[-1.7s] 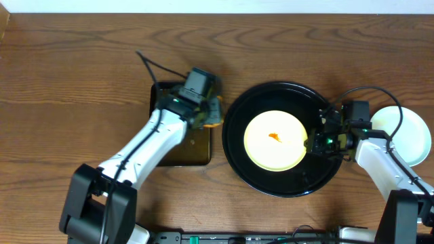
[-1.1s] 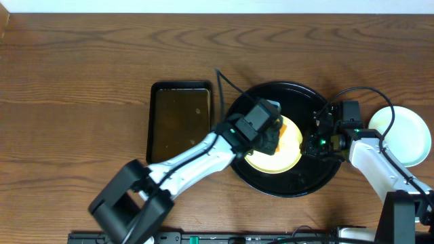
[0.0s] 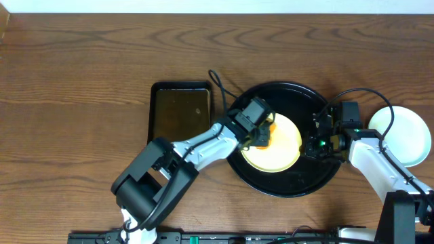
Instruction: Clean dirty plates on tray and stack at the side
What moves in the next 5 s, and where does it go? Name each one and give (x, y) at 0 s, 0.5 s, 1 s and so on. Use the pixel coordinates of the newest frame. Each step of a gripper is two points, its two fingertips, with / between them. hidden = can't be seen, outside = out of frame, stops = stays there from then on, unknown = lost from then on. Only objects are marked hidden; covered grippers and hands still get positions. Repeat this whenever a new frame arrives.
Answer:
yellow plate: (271, 142) (270, 143) (269, 145) (267, 146) (266, 146) (265, 146) (263, 143) (262, 141) stops
green and orange sponge: (264, 134) (254, 130) (244, 126) (234, 123) (241, 129) (248, 136) (231, 130) (208, 120) (189, 113) (182, 112) (182, 113)
robot's left gripper: (259, 131)/(260, 132) (244, 120)/(245, 120) (199, 110)/(201, 111) (230, 120)/(231, 120) (253, 137)/(254, 137) (248, 134)/(249, 135) (236, 120)/(237, 121) (203, 110)/(204, 110) (177, 108)/(179, 109) (173, 109)/(175, 109) (173, 109)/(174, 109)
robot's right gripper: (301, 149)/(301, 149) (298, 149)/(305, 151) (296, 150)/(301, 152) (295, 150)/(295, 150) (293, 149)/(293, 149) (292, 151)/(292, 151) (292, 151)/(292, 151) (292, 150)/(292, 150) (294, 134)/(294, 134) (292, 129)/(302, 129) (286, 130)/(293, 131)

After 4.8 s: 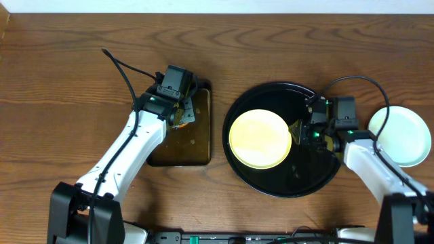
yellow plate: (260, 139) (258, 137) (257, 129) (276, 123) (300, 117) (308, 117) (309, 117) (308, 114) (309, 110) (311, 106) (355, 107)
green and orange sponge: (182, 113) (182, 113) (182, 113) (183, 114) (184, 116) (187, 124) stops
robot's left gripper: (173, 109)/(174, 109) (173, 109)/(174, 110) (173, 109)/(174, 110) (173, 109)/(174, 110) (178, 113)/(179, 114) (177, 120)/(190, 123) (172, 109)/(192, 114) stops
robot's right gripper: (290, 128)/(297, 129) (285, 132)/(285, 132) (284, 124)/(284, 124) (305, 120)/(305, 120) (333, 108)/(333, 108) (336, 105)/(336, 105) (334, 102)/(334, 102) (329, 97)/(329, 97) (330, 93)/(330, 93) (341, 96)/(341, 96) (389, 109)/(389, 109)

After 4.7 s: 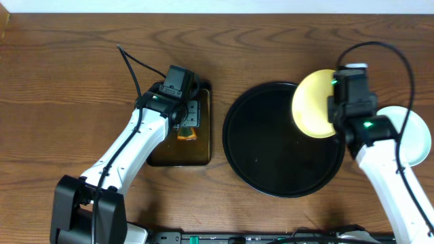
yellow plate: (321, 104) (378, 108) (396, 123) (399, 131) (401, 136) stops
robot's left gripper: (171, 110)/(191, 115) (171, 110)/(191, 115) (170, 110)/(191, 115) (151, 104)/(177, 107) (136, 137)/(165, 138) (134, 150)/(165, 151) (126, 154)/(159, 155) stops
robot's right gripper: (356, 99)/(356, 99) (415, 122)/(415, 122) (423, 129)/outside (346, 110)/(363, 118) (306, 135)/(338, 138) (320, 135)/(356, 136) (323, 148)/(361, 149) (325, 148)/(363, 149) (328, 127)/(370, 124) (316, 139)/(354, 135) (316, 140)/(354, 137)

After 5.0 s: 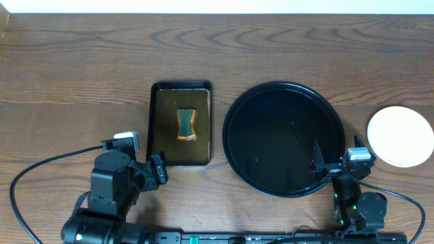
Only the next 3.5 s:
robot's left gripper: (127, 154)/(159, 155) (127, 154)/(159, 155) (119, 148)/(152, 148) (118, 138)/(150, 136) (123, 139)/(154, 138) stops

